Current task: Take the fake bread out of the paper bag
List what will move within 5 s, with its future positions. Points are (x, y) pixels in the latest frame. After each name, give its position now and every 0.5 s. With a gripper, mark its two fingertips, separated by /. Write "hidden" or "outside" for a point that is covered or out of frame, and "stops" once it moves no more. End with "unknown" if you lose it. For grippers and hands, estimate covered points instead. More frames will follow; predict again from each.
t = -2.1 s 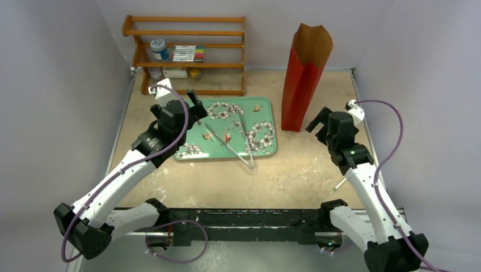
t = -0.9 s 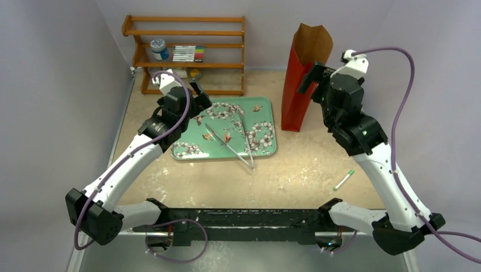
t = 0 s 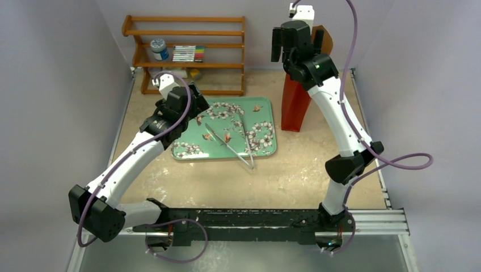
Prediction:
red paper bag: (304, 76) (304, 76) (304, 78) (309, 78) (315, 80) (317, 78) (320, 73) (321, 73) (319, 76) (316, 78) (310, 79)
green floral tray: (224, 128) (224, 128) (224, 128) (224, 128) (224, 128) (229, 128) (240, 129) (258, 129) (283, 129) (298, 129) (305, 129)
metal tongs: (236, 142) (236, 142) (236, 142) (236, 142) (236, 142) (241, 143) (251, 144) (270, 144) (295, 144) (311, 144) (318, 144)
fake bread: hidden hidden hidden hidden hidden (331, 87) (334, 84) (332, 84) (329, 86) (324, 87) (320, 87)
robot's left gripper: (182, 111)/(204, 100) (167, 116)/(188, 101) (149, 133)/(166, 117) (149, 144)/(161, 126) (155, 146)/(167, 129) (163, 138)/(174, 122) (182, 131)/(196, 117) (209, 131)/(224, 120) (229, 129)/(245, 119) (254, 131)/(271, 122) (227, 137)/(244, 126)
robot's right gripper: (282, 50)/(310, 51) (288, 53)/(313, 53) (293, 55)/(297, 55) (301, 55)/(301, 55) (311, 47)/(311, 47) (311, 42)/(311, 42) (326, 26)/(326, 26) (325, 25)/(325, 25) (325, 23)/(325, 23) (326, 24)/(326, 24) (310, 26)/(310, 26)

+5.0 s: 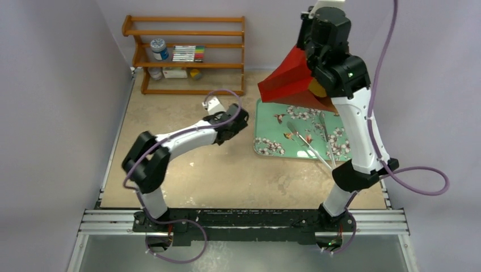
red paper bag: (310, 79) (274, 90) (239, 102) (205, 115) (186, 131) (191, 135) (203, 130) (198, 128) (198, 127) (187, 125) (181, 125)
robot's left gripper: (224, 136)/(242, 124) (185, 143)/(200, 125) (153, 148)/(163, 125) (145, 138)/(155, 114) (142, 143)/(152, 119) (143, 156)/(149, 132) (156, 165)/(157, 155) (164, 169)/(165, 164) (168, 171)/(169, 165) (157, 159)/(157, 151) (150, 157)/(151, 150)
robot's right gripper: (307, 26)/(307, 26) (234, 45)/(234, 45) (208, 78)/(208, 78) (202, 96)/(202, 96) (195, 124)/(195, 124) (212, 126)/(212, 126) (229, 106)/(229, 106) (224, 109)/(224, 109) (224, 110)/(224, 110) (213, 123)/(213, 123) (204, 133)/(205, 133)

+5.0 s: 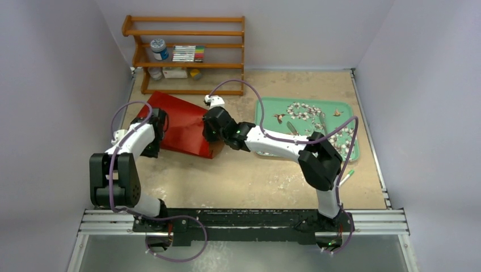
metal tongs: (319, 144) (319, 144) (319, 144) (319, 144) (318, 144) (308, 150) (292, 156) (276, 166) (264, 174) (259, 175) (257, 175)
robot's left gripper: (150, 157)/(150, 150) (141, 155)/(141, 147) (138, 151)/(139, 144) (138, 148)/(139, 141) (136, 146)/(136, 140) (134, 142)/(135, 135) (130, 143)/(130, 135) (135, 145)/(135, 136) (140, 142)/(140, 134) stops
robot's right gripper: (203, 134)/(205, 133) (203, 138)/(214, 135) (222, 127)/(237, 124) (275, 120)/(291, 122) (286, 124)/(302, 127) (289, 128)/(295, 129) (289, 127)/(289, 127) (244, 144)/(244, 144) (228, 166)/(228, 166) (222, 172)/(223, 172) (214, 176)/(224, 160)

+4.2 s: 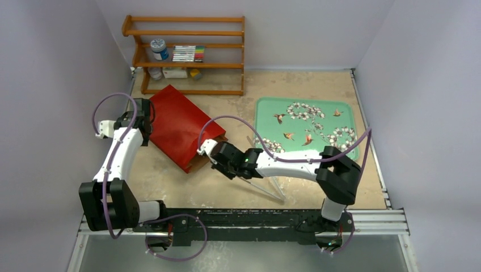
robot's left gripper: (140, 141)/(140, 133) (139, 141)/(139, 133) (138, 141)/(138, 133) (140, 143)/(141, 134) (143, 139)/(144, 130) (144, 137)/(146, 128) (145, 135)/(146, 126) (145, 135)/(147, 126) (147, 135)/(149, 126) stops
robot's right gripper: (225, 169)/(225, 169) (219, 173)/(221, 169) (213, 167)/(227, 150) (238, 181)/(256, 167) (245, 187)/(264, 176) (246, 186)/(266, 175) (252, 180)/(272, 170) (250, 186)/(269, 175) (249, 181)/(268, 170) (254, 178)/(273, 168) (253, 179)/(272, 169)

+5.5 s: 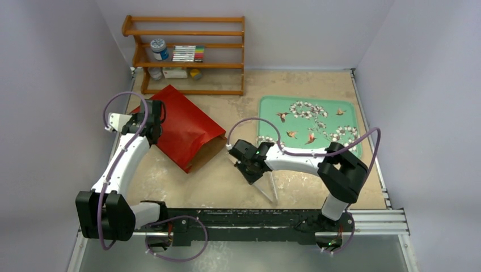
metal tongs: (259, 174) (252, 183) (235, 180) (235, 181) (230, 172) (234, 168) stops
robot's left gripper: (149, 132)/(151, 123) (149, 132)/(151, 123) (148, 131)/(150, 122) (148, 131)/(149, 122) (148, 130)/(150, 121) (148, 130)/(149, 120) (147, 128)/(149, 119) (147, 128)/(149, 119) (145, 127)/(147, 117) (137, 113)/(139, 103) (134, 114)/(136, 104)
robot's right gripper: (251, 181)/(251, 181) (241, 188)/(241, 188) (227, 189)/(227, 189) (227, 193)/(227, 193) (228, 183)/(228, 182) (225, 174)/(237, 161) (238, 183)/(254, 168) (239, 182)/(255, 168) (238, 182)/(251, 170) (239, 179)/(248, 170) (244, 178)/(252, 171)

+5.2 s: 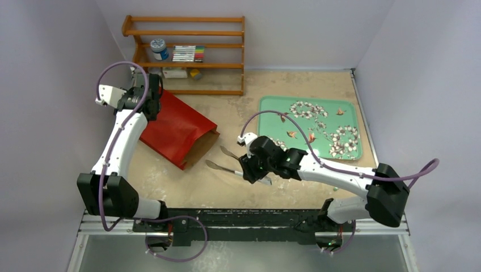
metal tongs: (238, 167) (236, 165) (231, 160) (217, 155) (206, 150) (198, 145) (192, 141) stops
robot's left gripper: (133, 112)/(136, 102) (126, 114)/(128, 104) (124, 116)/(126, 106) stops
robot's right gripper: (244, 177)/(252, 170) (242, 174)/(249, 167) (237, 168)/(244, 161) (226, 165)/(233, 159) (209, 155)/(217, 149) (206, 147)/(214, 142) (203, 148)/(211, 142) (201, 145)/(208, 140) (202, 147)/(209, 142) (197, 149)/(210, 141) (203, 146)/(205, 144)

